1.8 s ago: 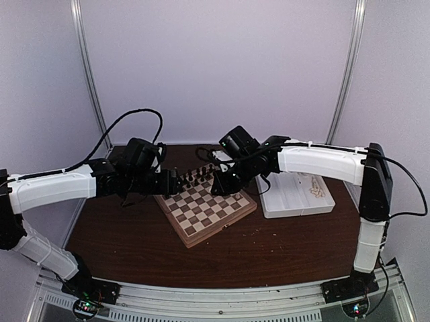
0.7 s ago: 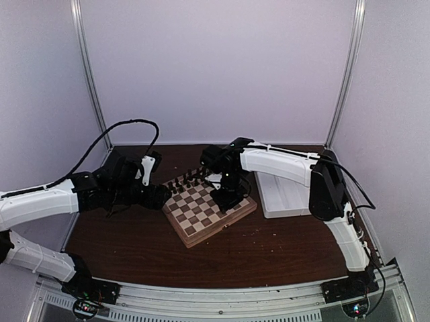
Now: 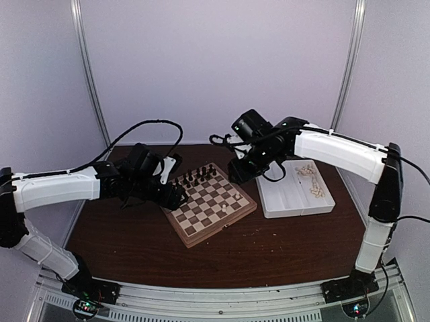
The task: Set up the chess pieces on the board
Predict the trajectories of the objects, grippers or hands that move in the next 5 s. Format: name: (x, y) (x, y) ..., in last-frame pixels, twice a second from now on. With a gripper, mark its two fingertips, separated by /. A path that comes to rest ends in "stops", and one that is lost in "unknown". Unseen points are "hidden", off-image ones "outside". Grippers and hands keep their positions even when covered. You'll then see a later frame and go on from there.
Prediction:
white pawn: (224, 207) (224, 207) hidden hidden hidden hidden hidden hidden hidden hidden (230, 200)
robot's left gripper: (169, 190)/(188, 199) (215, 194)/(228, 202) (222, 202)/(231, 208) (220, 204)/(228, 210) (223, 204)/(225, 205) (229, 198)/(231, 200) (230, 197)/(232, 199) (225, 194)/(236, 201) (220, 184)/(232, 193) (214, 184)/(226, 195) (212, 181)/(224, 191)
robot's right gripper: (232, 180)/(243, 175) (276, 173)/(287, 172) (295, 169)/(306, 169) (299, 170)/(310, 170) (300, 171)/(312, 171) (301, 171)/(312, 171) (303, 171)/(314, 171) (303, 171)/(314, 171) (307, 179)/(316, 179) (315, 192)/(322, 193) (316, 195)/(323, 198)

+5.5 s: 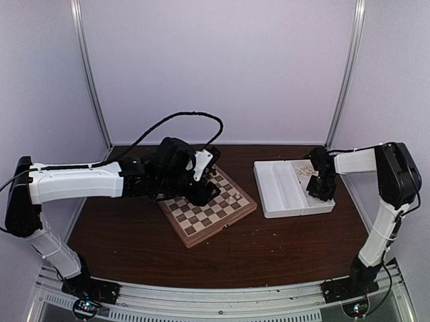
white pawn: hidden hidden hidden (301, 188) (290, 185) (269, 180) (248, 187) (223, 198) (216, 202) (209, 206) (201, 208)
robot's left gripper: (206, 182)/(219, 192) (205, 183)/(217, 192) (205, 183)/(218, 193) (209, 186)/(221, 196) (210, 182)/(224, 191) (205, 180)/(223, 192) (193, 183)/(213, 196) (174, 190)/(197, 199) (168, 196)/(187, 211) (178, 200)/(186, 226) (199, 196)/(201, 216)
robot's right gripper: (315, 195)/(321, 198) (317, 194)/(319, 195) (311, 191)/(313, 192) (307, 188)/(309, 189) (293, 181)/(295, 182) (270, 185)/(271, 185) (247, 192)/(249, 192) (223, 202)/(225, 202) (217, 203)/(219, 203) (211, 209)/(214, 209) (203, 212)/(205, 212)

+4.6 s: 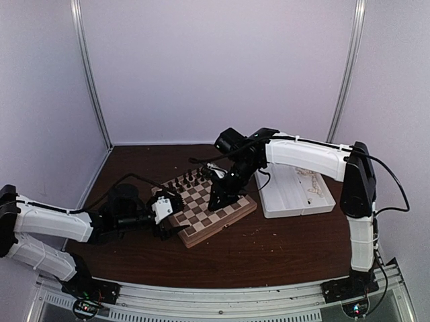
white pawn: (208, 206) (201, 208) hidden hidden hidden hidden (202, 200) (203, 196) (204, 193) hidden hidden
robot's left gripper: (181, 200)/(188, 226) (200, 195)/(202, 216) (203, 203)/(204, 215) (202, 203)/(202, 218) (202, 208)/(202, 214) (199, 205)/(200, 210) (201, 193)/(203, 197) stops
robot's right gripper: (210, 210)/(212, 210) (203, 212)/(205, 213) (201, 213)/(203, 213) (201, 213)/(203, 213) (202, 214)/(204, 214) (204, 206)/(212, 207) (199, 200)/(208, 201) (204, 191)/(214, 193) (202, 187)/(211, 188) (201, 191)/(206, 192) (202, 192)/(205, 193)

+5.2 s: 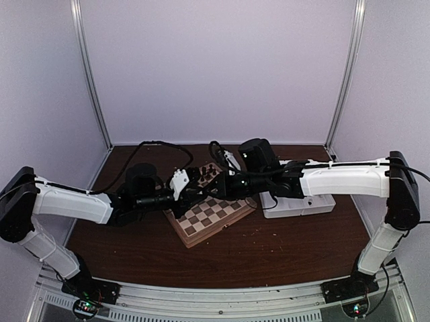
robot's left gripper: (203, 190)/(206, 196) (194, 188)/(201, 204) (176, 186)/(191, 210) (171, 189)/(188, 211) (171, 189)/(187, 212) (171, 189)/(187, 212) (171, 189)/(187, 212) (171, 190)/(187, 213) (160, 183)/(181, 201) (156, 196)/(179, 207) (158, 195)/(181, 206)
robot's right gripper: (203, 192)/(205, 193) (210, 186)/(212, 186) (220, 200)/(223, 199) (221, 201)/(224, 199) (225, 201)/(227, 200) (224, 202)/(226, 201) (221, 203)/(228, 199) (217, 195)/(224, 191) (251, 161)/(264, 157) (301, 171)/(310, 170) (312, 181)/(320, 180)

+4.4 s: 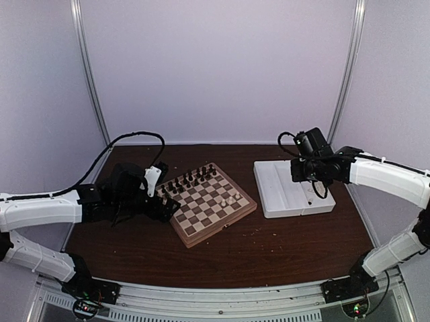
white rook: (320, 193) (320, 193) (320, 193) (320, 193) hidden hidden hidden hidden hidden (311, 178) (276, 168)
tall white chess piece: (317, 190) (317, 190) (317, 190) (317, 190) hidden hidden hidden hidden hidden (313, 175) (281, 165)
robot's left gripper: (157, 194)/(179, 205) (157, 196)/(179, 206) (167, 187)/(190, 198) (171, 187)/(193, 198) (172, 187)/(195, 198) (171, 186)/(194, 197) (171, 186)/(194, 197) (171, 187)/(193, 198) (169, 186)/(192, 197) (177, 191)/(197, 202) (190, 190)/(207, 201)
robot's right gripper: (295, 169)/(305, 168) (313, 180)/(320, 180) (309, 186)/(316, 184) (309, 189)/(316, 186) (315, 193)/(322, 192) (316, 197)/(323, 196) (319, 197)/(325, 196) (319, 195)/(322, 195) (322, 190)/(324, 190) (313, 183)/(314, 183) (283, 173)/(284, 173)

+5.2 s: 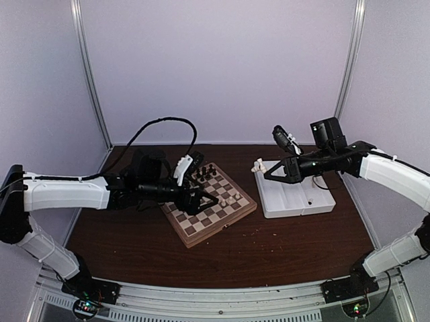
white rook: (256, 168) (242, 173) (238, 175) (236, 176) (236, 174) (227, 184) (198, 199) hidden hidden hidden hidden
tall white chess piece: (261, 166) (249, 170) (245, 172) (242, 174) (242, 172) (244, 168) (250, 163) (260, 159) (264, 158) stops
robot's left gripper: (204, 188)/(218, 202) (225, 177)/(233, 203) (229, 166)/(237, 186) (233, 171)/(237, 183) (236, 175)/(236, 177) (226, 187)/(227, 189) (198, 198)/(198, 201) (178, 211)/(178, 213) (181, 214)/(179, 215) (186, 218)/(178, 225) (196, 211)/(178, 232)
robot's right gripper: (265, 176)/(266, 176) (253, 181)/(254, 181) (249, 185)/(249, 184) (246, 185)/(247, 185) (246, 185)/(246, 184) (249, 179)/(249, 179) (253, 175)/(253, 174) (262, 171)/(262, 170) (266, 170)/(267, 169) stops

